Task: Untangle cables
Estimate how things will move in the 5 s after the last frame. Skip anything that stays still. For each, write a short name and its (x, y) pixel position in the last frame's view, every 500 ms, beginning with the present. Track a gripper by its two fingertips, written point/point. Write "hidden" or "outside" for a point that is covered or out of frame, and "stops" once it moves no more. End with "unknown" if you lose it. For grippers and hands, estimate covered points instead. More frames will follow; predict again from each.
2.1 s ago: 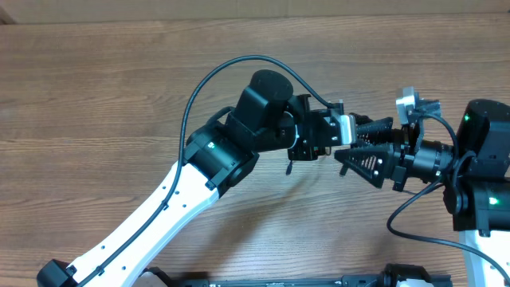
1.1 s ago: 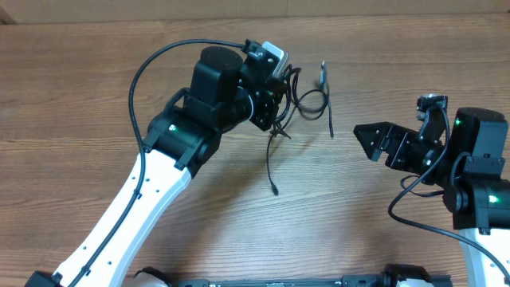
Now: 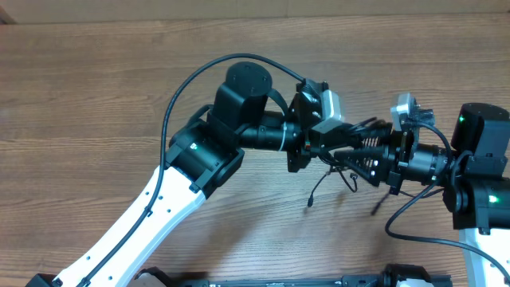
black cable 1: (351, 155) (353, 151) (352, 141) (352, 143) (352, 143) (351, 141) (350, 139) (344, 130) (342, 120) (358, 115) (333, 96)
black cable 2: (359, 150) (363, 152) (359, 139) (359, 141) (359, 141) (357, 139) (355, 136) (349, 126) (345, 115) (357, 109) (331, 87)
black cable 3: (343, 165) (343, 163) (341, 156) (340, 158) (342, 158) (341, 154) (340, 153) (335, 144) (335, 136) (352, 129) (338, 106)
robot's left gripper: (355, 139)/(355, 140) (305, 89)/(338, 118) (312, 91)/(342, 121) (339, 112)/(343, 117) (341, 116)/(341, 116) (340, 115)/(342, 118) (340, 116)/(342, 119) (323, 118)/(323, 118) (322, 102)/(323, 102) (354, 100)/(354, 100) (311, 52)/(311, 52)
robot's right gripper: (337, 153)/(341, 140) (352, 124)/(352, 124) (345, 129)/(345, 129) (344, 132)/(344, 132) (345, 129)/(345, 129) (346, 128)/(346, 128) (346, 129)/(346, 129) (341, 134)/(368, 117) (340, 142)/(363, 124) (351, 120)/(373, 129) (374, 123)/(405, 138)

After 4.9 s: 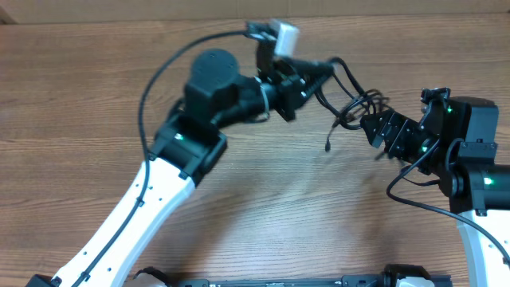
black cable 1: (355, 102) (275, 78) (195, 69) (267, 96) (363, 112) (347, 92) (280, 124) (262, 142) (276, 150) (290, 154) (307, 143)
black cable 2: (352, 96) (271, 64) (201, 59) (275, 84) (371, 105) (303, 80) (277, 108) (264, 118) (260, 114) stops
black cable 3: (353, 112) (297, 92) (191, 79) (271, 105) (357, 125) (275, 100) (255, 144) (256, 165) (271, 170) (285, 173) (295, 169)
robot's left gripper: (331, 70)/(331, 70) (243, 20)/(243, 20) outside (267, 39)/(267, 39) (377, 76)/(377, 77) (279, 11)/(279, 11) (267, 59)/(268, 59) (253, 100)/(285, 105) (179, 121)/(222, 115) stops
robot's right gripper: (367, 123)/(396, 136) (378, 128)/(411, 145) (369, 130)/(405, 141) (334, 128)/(352, 119) (354, 113)/(389, 113) (392, 121)/(433, 137) (378, 120)/(413, 133) (372, 119)/(405, 128) (359, 137)/(386, 156) (322, 178)/(334, 189) (352, 119)/(352, 119)

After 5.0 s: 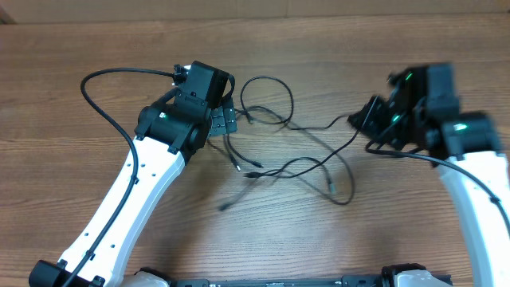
black cable 1: (307, 143) (365, 86) (450, 52) (470, 108) (491, 164) (507, 209) (507, 209) (507, 209) (507, 209) (501, 212) (494, 217)
robot's right gripper: (352, 119)/(352, 119) (431, 12)/(431, 12) outside outside outside outside outside outside (488, 79)/outside (309, 66)/(335, 91) (262, 86)/(279, 118)

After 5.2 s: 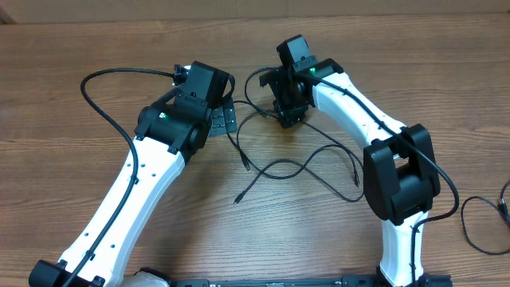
black cable 2: (266, 108) (278, 96) (309, 68) (392, 97) (474, 126) (484, 133) (474, 127) (466, 139) stops
black cable 3: (303, 163) (306, 162) (315, 158) (333, 153) (351, 149) (351, 149) (351, 149) (351, 149) (351, 149) (349, 148) (379, 92)
robot's right gripper: (265, 88)/(279, 118) (265, 109)/(265, 109) (349, 3)/(349, 3) outside outside outside outside outside (412, 95)/(445, 105) (387, 138)/(393, 137) (435, 56)/(435, 56)

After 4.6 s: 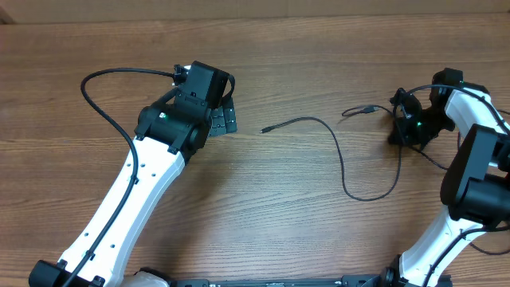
black cable 3: (349, 148) (386, 78) (490, 54) (488, 79) (478, 91) (463, 95) (450, 98) stops
robot's left gripper: (180, 119)/(223, 112) (180, 119)/(223, 112) (180, 119)/(223, 112) (180, 119)/(223, 112) (180, 119)/(223, 112) (180, 119)/(223, 112) (180, 119)/(223, 112) (180, 119)/(223, 112) (180, 121)/(223, 114) (182, 95)/(226, 85) (138, 135)/(174, 128)
robot's right gripper: (391, 140)/(391, 140) (464, 6)/(464, 6) outside outside (505, 58)/(505, 58) (483, 36)/outside (450, 28)/(481, 54) (401, 68)/(431, 93) stops

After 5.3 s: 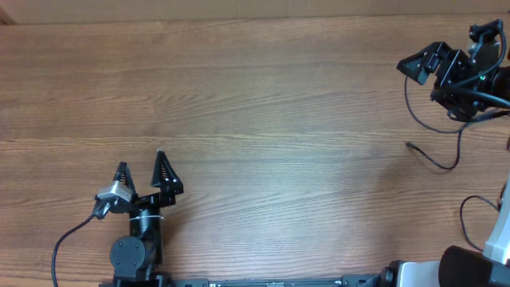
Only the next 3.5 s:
robot's left gripper: (127, 162)/(162, 152) (129, 171)/(172, 164) stops
robot's right gripper: (401, 69)/(431, 94) (401, 69)/(431, 94) (401, 69)/(431, 94) (405, 65)/(436, 90) (380, 98)/(418, 102) (370, 154)/(407, 153) (370, 160)/(410, 158) (370, 160)/(410, 158)

